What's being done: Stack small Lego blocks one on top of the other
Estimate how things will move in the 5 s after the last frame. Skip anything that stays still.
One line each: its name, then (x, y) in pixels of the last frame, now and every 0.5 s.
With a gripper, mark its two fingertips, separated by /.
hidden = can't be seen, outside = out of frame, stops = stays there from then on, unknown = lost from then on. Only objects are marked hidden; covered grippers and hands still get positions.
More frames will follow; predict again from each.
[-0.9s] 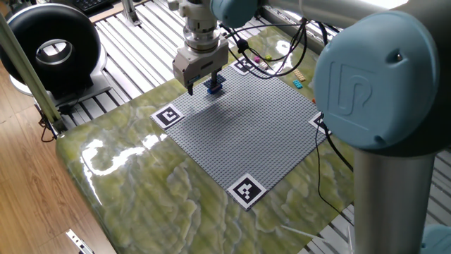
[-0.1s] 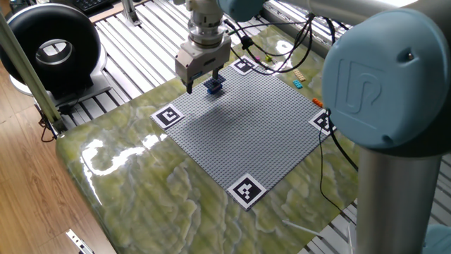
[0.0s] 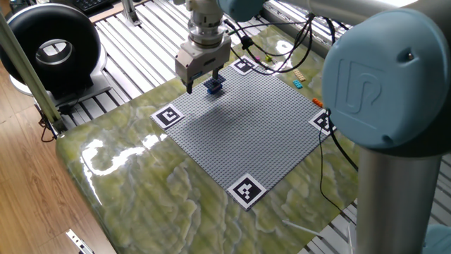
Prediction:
gripper: (189, 91)/(213, 79) (191, 91)/(214, 78) (192, 95)/(216, 83) (191, 94)/(216, 82) (191, 95)/(209, 86) (192, 92)/(216, 81) (200, 87)/(218, 77) (215, 73)/(217, 72) (220, 70)/(221, 68) (219, 71)/(221, 70) (215, 70)/(216, 69)

